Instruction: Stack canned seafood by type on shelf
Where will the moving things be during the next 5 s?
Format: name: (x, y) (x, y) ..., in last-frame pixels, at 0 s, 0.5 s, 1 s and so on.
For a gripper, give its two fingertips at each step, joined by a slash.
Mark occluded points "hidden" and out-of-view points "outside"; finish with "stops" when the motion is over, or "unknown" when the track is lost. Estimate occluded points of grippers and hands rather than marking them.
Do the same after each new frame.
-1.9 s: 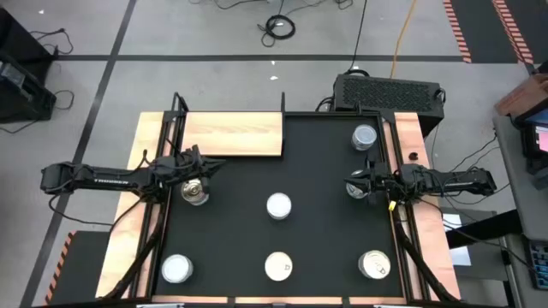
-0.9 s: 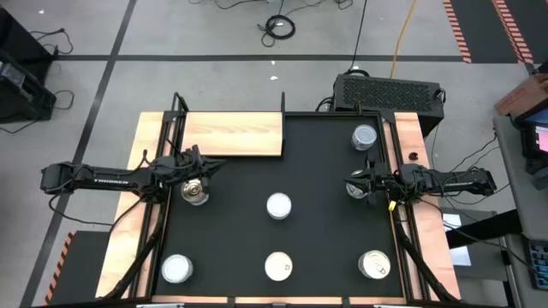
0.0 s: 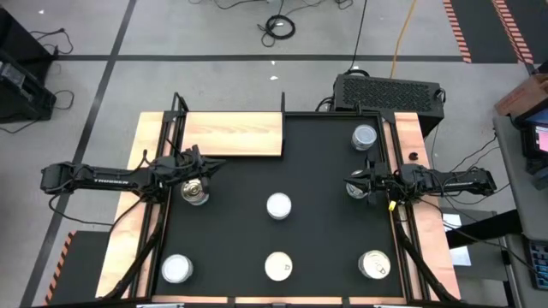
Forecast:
gold pull-tab can: (193, 189) (193, 189) (193, 189) (193, 189) (193, 189) hidden hidden (194, 189) (195, 188) (196, 188) (201, 174)
left gripper: (226, 161)/(226, 163) (226, 161)/(226, 163) (225, 159)/(225, 161) (220, 162)/(216, 170) (214, 171)/(203, 187) (208, 179)/(192, 202) (205, 180)/(188, 202) (203, 180)/(187, 201) (203, 179)/(188, 199) (204, 179)/(189, 198) (207, 165)/(196, 185)
right gripper: (344, 179)/(344, 181) (345, 175)/(345, 177) (350, 169)/(350, 170) (334, 176)/(334, 178) (303, 192)/(304, 195) (277, 207)/(278, 210) (277, 208)/(277, 211) (278, 207)/(279, 210) (279, 205)/(280, 208) stops

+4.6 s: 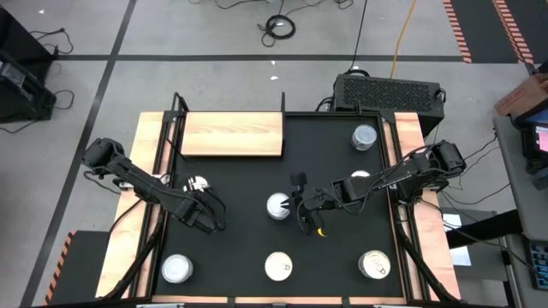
gold pull-tab can: (196, 187) (203, 171) hidden hidden hidden hidden hidden hidden hidden (205, 119) (205, 119)
left gripper: (204, 179)/(189, 198) (208, 162)/(198, 182) (208, 142)/(204, 163) (205, 124)/(207, 146) (202, 114)/(208, 134) (201, 108)/(209, 130) (202, 113)/(210, 137) (212, 140)/(212, 165) (222, 168)/(214, 193) (237, 197)/(224, 223) (260, 229)/(247, 256)
right gripper: (280, 203)/(281, 206) (280, 202)/(281, 205) (281, 196)/(282, 199) (282, 189)/(283, 193) (283, 185)/(284, 189) (283, 184)/(284, 187) (283, 185)/(284, 189) (283, 191)/(284, 194) (283, 197)/(284, 200) (286, 205)/(287, 209) (294, 218)/(295, 221)

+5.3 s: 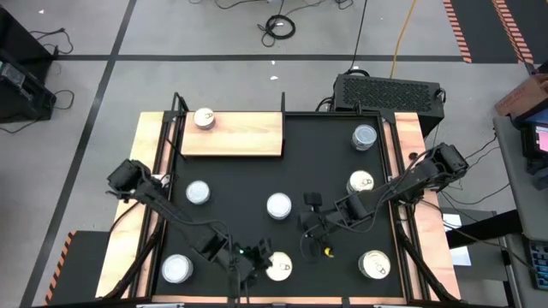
gold pull-tab can: (278, 266) (278, 266) (278, 266) (280, 259) (281, 252) (262, 207) (226, 156) hidden (201, 139) stops
left gripper: (274, 248)/(261, 276) (279, 251)/(265, 278) (283, 252)/(271, 279) (283, 246)/(271, 271) (283, 240)/(272, 264) (264, 195)/(254, 218) (225, 145)/(220, 167) (203, 132)/(205, 155) (198, 130)/(204, 151) stops
right gripper: (298, 225)/(300, 228) (298, 226)/(299, 229) (297, 226)/(299, 229) (297, 226)/(298, 229) (296, 226)/(298, 229) (296, 226)/(298, 229) (297, 226)/(299, 229) (298, 213)/(300, 216) (303, 203)/(304, 206) stops

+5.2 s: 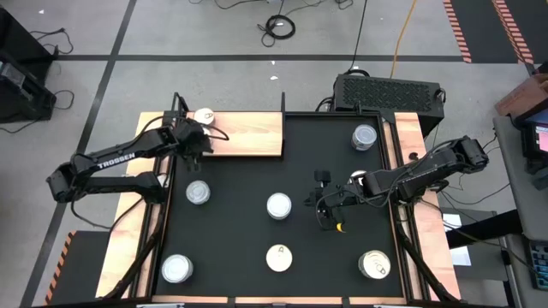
silver can: (278, 205) (278, 205) (278, 205) (278, 205) (278, 205) (278, 205) (278, 205) (278, 207) (279, 201) (280, 185) (279, 185)
left gripper: (197, 127)/(205, 153) (206, 135)/(210, 161) (235, 158)/(230, 184) (264, 169)/(258, 193) (274, 181)/(264, 204) (281, 189)/(270, 211) (285, 194)/(273, 216) (284, 197)/(272, 217) (283, 191)/(272, 211) (283, 174)/(272, 194) (283, 175)/(272, 195)

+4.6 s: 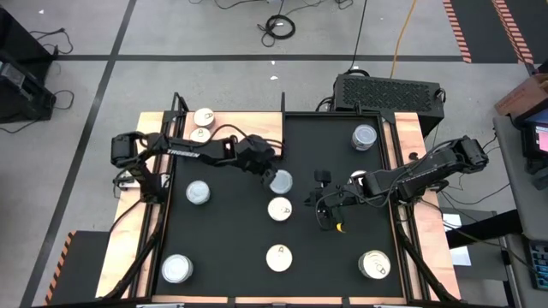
gold pull-tab can: (280, 210) (280, 210) (280, 210) (280, 210) (280, 210) (281, 209) (283, 207) (272, 188) (243, 155) (212, 122) hidden
left gripper: (283, 170)/(272, 191) (283, 176)/(271, 196) (277, 173)/(265, 196) (278, 189)/(266, 215) (281, 197)/(269, 222) (283, 198)/(272, 220) (284, 196)/(275, 217) (273, 177)/(263, 199) (243, 145)/(239, 167) (211, 114)/(215, 135) (200, 105)/(207, 125)

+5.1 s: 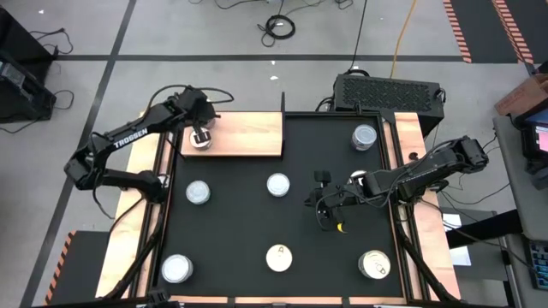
left gripper: (199, 104)/(206, 124) (199, 104)/(206, 124) (198, 103)/(207, 125) (198, 102)/(208, 127) (208, 123)/(211, 148) (223, 158)/(215, 181) (211, 217)/(190, 227) (193, 251)/(168, 253) (191, 263)/(165, 264) (190, 269)/(162, 267) (188, 272)/(161, 269)

